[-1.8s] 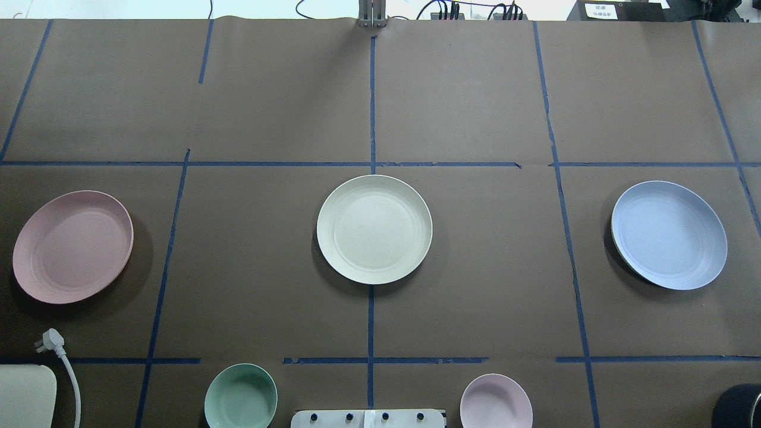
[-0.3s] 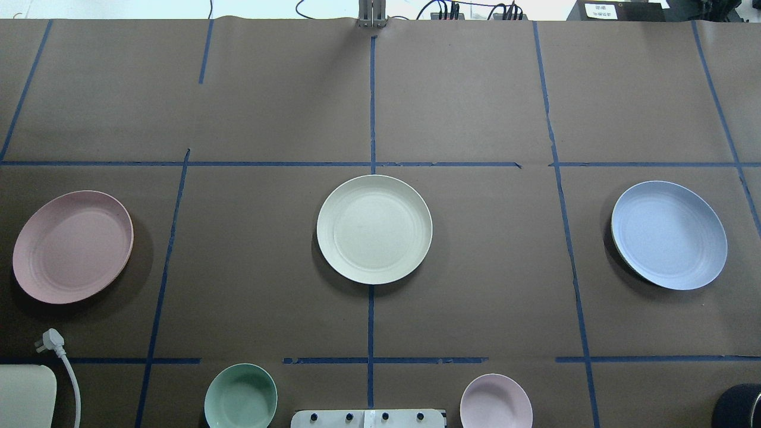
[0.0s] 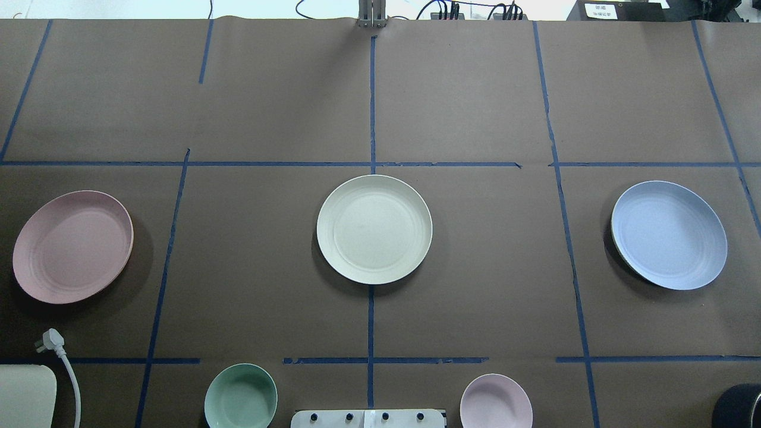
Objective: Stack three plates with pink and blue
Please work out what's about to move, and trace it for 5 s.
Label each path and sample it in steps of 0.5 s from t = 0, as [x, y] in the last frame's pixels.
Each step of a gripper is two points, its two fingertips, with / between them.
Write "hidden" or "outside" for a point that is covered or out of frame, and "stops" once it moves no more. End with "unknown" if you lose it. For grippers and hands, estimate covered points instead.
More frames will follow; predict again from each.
pink plate: [73, 246] [73, 246] [84, 244] [112, 233] [227, 201] [322, 196] [358, 222] [373, 230] stops
robot's left gripper: outside [17, 238]/[55, 237] [42, 242]/[53, 241] [80, 230]/[82, 229] [186, 192]/[188, 191] [293, 226]/[296, 225] [317, 245]/[319, 244] [292, 243]/[320, 234] [159, 204]/[199, 203] outside outside

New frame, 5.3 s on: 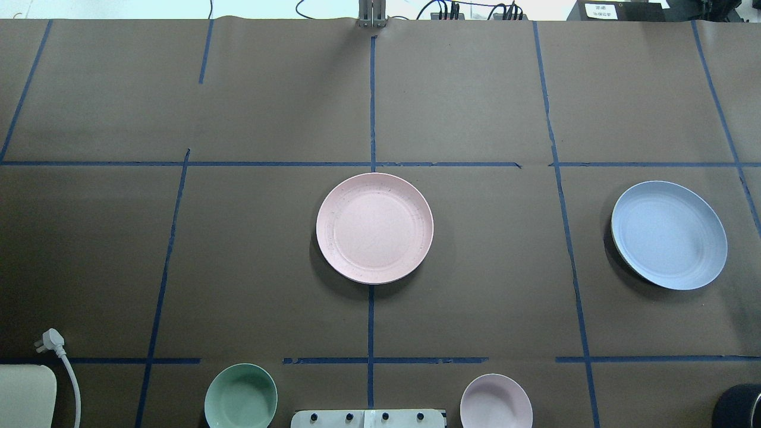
blue plate: [669, 235] [669, 235] [669, 236] [663, 238] [640, 228] [538, 182] [467, 202] [396, 223] [365, 231] [373, 228] [373, 227]
robot's right gripper: outside [714, 234]/[751, 233] [703, 242]/[732, 243] [705, 237]/[707, 237] [684, 225]/[686, 225] [588, 191]/[590, 191] [466, 215]/[468, 216] [413, 243]/[416, 244] [422, 236]/[424, 237] [427, 238]/[431, 240] [435, 216]/[469, 223]

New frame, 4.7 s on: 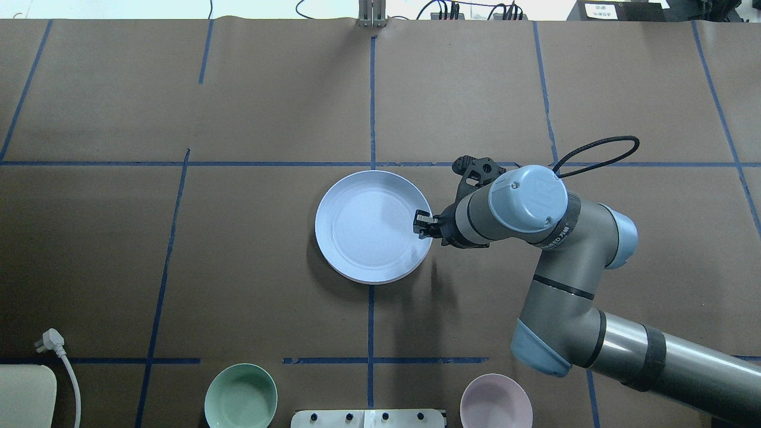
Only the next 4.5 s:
robot's right gripper: [423, 234]/[440, 239] [473, 191]/[517, 194] [642, 153]/[686, 143] outside outside outside outside stops

